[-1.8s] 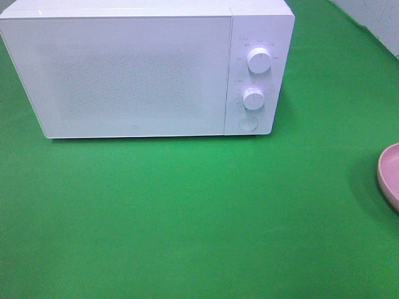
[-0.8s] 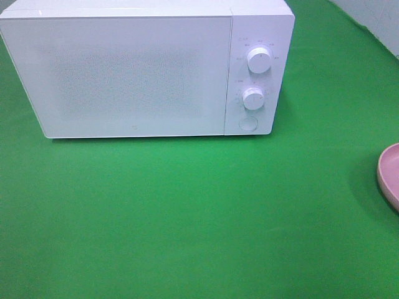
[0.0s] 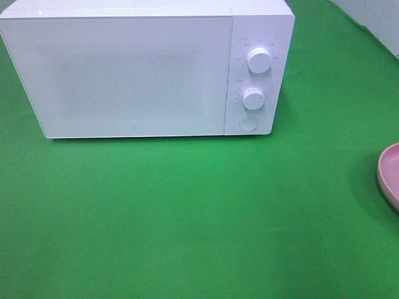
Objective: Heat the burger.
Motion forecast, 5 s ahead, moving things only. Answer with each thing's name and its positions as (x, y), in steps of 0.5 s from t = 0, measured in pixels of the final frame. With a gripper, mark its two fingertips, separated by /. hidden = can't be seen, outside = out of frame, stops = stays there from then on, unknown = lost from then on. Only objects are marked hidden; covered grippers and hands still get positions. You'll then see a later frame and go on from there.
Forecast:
black robot gripper: outside outside outside outside outside (293, 129)/(380, 134) (268, 127)/(365, 133) (242, 126)/(348, 133) (239, 126)/(334, 142) (253, 115)/(318, 158) (262, 107)/(303, 161)

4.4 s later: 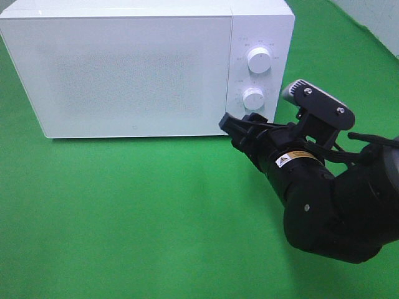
white microwave door: (127, 77) (127, 77) (127, 77) (127, 77) (127, 77) (127, 77) (127, 77) (126, 78) (126, 78) (115, 94) (84, 128)
black robot gripper: (251, 116)/(321, 157) (260, 109)/(306, 161) (270, 101)/(290, 164) (280, 93)/(275, 168) (267, 93)/(263, 159) (263, 87)/(259, 153) (260, 93)/(257, 156) (258, 96)/(255, 148) (257, 98)/(253, 140) (255, 100)/(251, 136) (254, 100)/(250, 136)

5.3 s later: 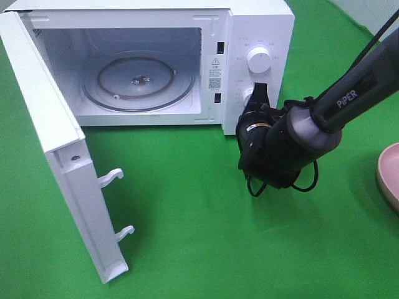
white microwave door: (61, 142) (50, 146) stops
black robot gripper: (255, 100)/(251, 137) (257, 88)/(255, 149) (240, 88)/(253, 149) (225, 104)/(267, 145) (236, 150)/(296, 162) (268, 171)/(330, 171) (304, 166)/(366, 164) (337, 162)/(395, 158) (370, 160)/(398, 155) (391, 161)/(398, 155) (388, 177)/(398, 169)

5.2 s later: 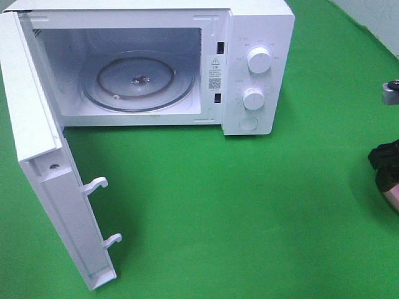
black robot gripper: (383, 187)/(398, 178) (372, 197)/(398, 187) (366, 201)/(398, 191) (372, 205)/(398, 195) (384, 201)/(398, 193) (394, 202)/(398, 193) (398, 206)/(398, 195) outside outside outside outside

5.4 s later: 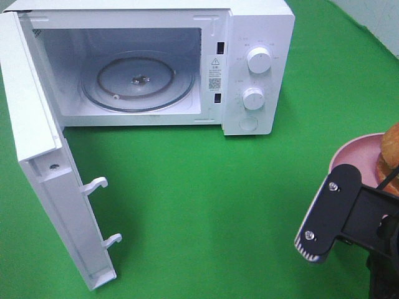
pink plate: (394, 184) (379, 195) (350, 202) (317, 199) (289, 187) (266, 177) (266, 173) (261, 175) (248, 183) (224, 169) (198, 149)
burger: (398, 161) (388, 168) (355, 169) (314, 160) (279, 147) (250, 137) (246, 136) (238, 141) (222, 151) (200, 139) (177, 121)
black robot gripper: (398, 234)/(398, 215) (398, 255)/(398, 234) (389, 255)/(389, 219) (362, 236)/(362, 195) (335, 212)/(329, 175) (313, 191)/(304, 157) (315, 184)/(305, 148) (315, 186)/(301, 149) (304, 196)/(290, 158) (276, 177)/(262, 140) (242, 151)/(228, 115)

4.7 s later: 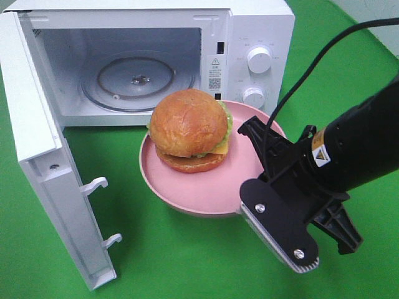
pink plate: (213, 158) (188, 143) (163, 127) (150, 115) (140, 106) (128, 96) (137, 92) (148, 89) (142, 84) (137, 83) (135, 82)
burger: (190, 130) (168, 116) (147, 100) (137, 87) (130, 78) (120, 68) (125, 66) (137, 65) (129, 59) (125, 58) (124, 59)
black robot gripper: (262, 163)/(247, 127) (229, 143)/(215, 108) (198, 123)/(186, 88) (183, 107)/(172, 75) (172, 98)/(160, 69) (157, 92)/(146, 62) (158, 90)/(148, 63) (167, 88)/(157, 62) (164, 86)/(153, 57) (161, 86)/(148, 47) (159, 86)/(145, 40)

